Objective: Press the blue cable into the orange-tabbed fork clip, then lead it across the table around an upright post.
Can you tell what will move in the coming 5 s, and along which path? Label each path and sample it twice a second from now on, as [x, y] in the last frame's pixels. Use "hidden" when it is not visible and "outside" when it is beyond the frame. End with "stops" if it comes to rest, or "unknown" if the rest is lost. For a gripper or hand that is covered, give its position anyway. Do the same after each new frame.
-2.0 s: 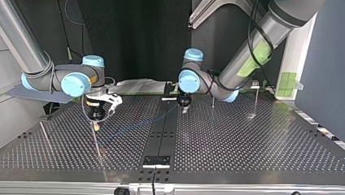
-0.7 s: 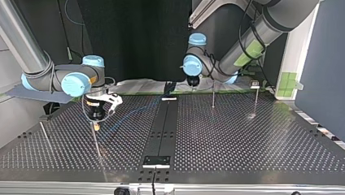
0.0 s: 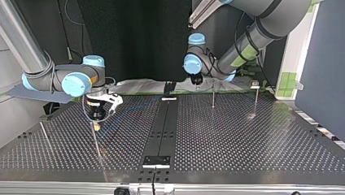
blue cable: [148, 106] [150, 103] [151, 102] [151, 102] [149, 103] [145, 105] [142, 107] [141, 108] [141, 108] [139, 106] [138, 104]
robot's left gripper: [197, 87] [202, 85] [205, 85] [206, 89] [205, 88] [206, 89] stops
robot's right gripper: [98, 124] [98, 124] [99, 124] [99, 122] [100, 120] [101, 114] [100, 113] [99, 109] [99, 105] [97, 102] [97, 100]

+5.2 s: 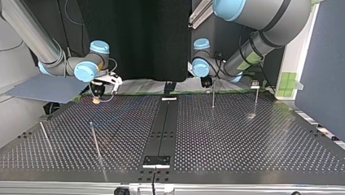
blue cable: [137, 103] [135, 105] [135, 106] [143, 96] [151, 86] [154, 78] [157, 72] [159, 65] [159, 72] [158, 71] [158, 67]
robot's left gripper: [208, 90] [208, 90] [207, 89] [205, 89] [203, 89] [202, 88] [199, 84] [183, 81] [179, 88] [167, 95] [148, 96]
robot's right gripper: [98, 98] [97, 96] [101, 90] [105, 85] [109, 79] [108, 78] [108, 78] [107, 79] [104, 84] [100, 89] [105, 85]

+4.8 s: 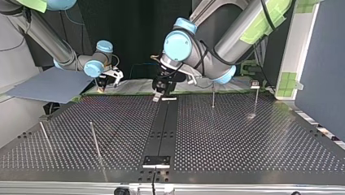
blue cable: [156, 66] [160, 69] [161, 72] [161, 74] stops
robot's left gripper: [155, 96] [143, 98] [134, 105] [121, 111] [111, 121] [109, 137] [112, 135] [108, 129] [107, 122] [113, 122] [124, 120]
robot's right gripper: [102, 88] [106, 84] [107, 84] [109, 84] stops

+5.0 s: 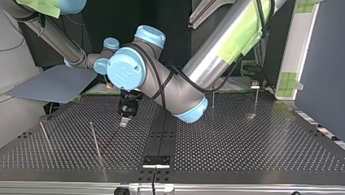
blue cable: [161, 75] [161, 75] [161, 75] [158, 76] [155, 77] [148, 77] [140, 77] [131, 78] [122, 81] [113, 81] [105, 80]
robot's left gripper: [124, 120] [124, 119] [124, 119] [127, 118] [136, 114] [137, 106] [143, 99] [144, 100] [134, 101] [125, 110] [114, 120]
robot's right gripper: [110, 84] [110, 84] [110, 84] [107, 89] [101, 94] [93, 101] [84, 111] [70, 113] [50, 119] [26, 120] [20, 120]

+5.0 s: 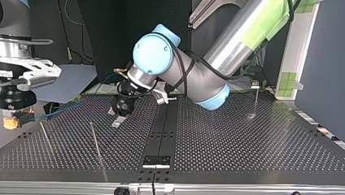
blue cable: [105, 80] [106, 86] [109, 88] [112, 89] [111, 92] [110, 97] [112, 103] [114, 109] [116, 120] [115, 132] [117, 139]
robot's left gripper: [114, 120] [102, 120] [84, 101] [77, 100] [82, 101] [90, 108] [100, 109] [109, 112] [115, 124] [111, 137] [110, 144]
robot's right gripper: [20, 120] [29, 121] [34, 122] [33, 122] [31, 122] [31, 122] [32, 122] [33, 122] [39, 124] [46, 131] [58, 130]

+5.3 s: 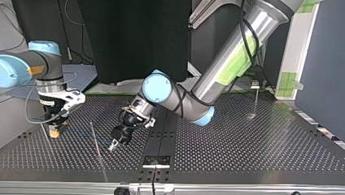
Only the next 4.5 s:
blue cable: [118, 142] [119, 138] [121, 134] [122, 133] [121, 130] [120, 130] [120, 132] [119, 134] [118, 136] [118, 137]
robot's left gripper: [112, 150] [114, 144] [118, 137] [120, 136] [122, 133] [126, 134] [127, 134] [130, 135] stops
robot's right gripper: [58, 130] [52, 129] [62, 125] [75, 117] [84, 110] [89, 102] [94, 95] [97, 89] [101, 83] [101, 81]

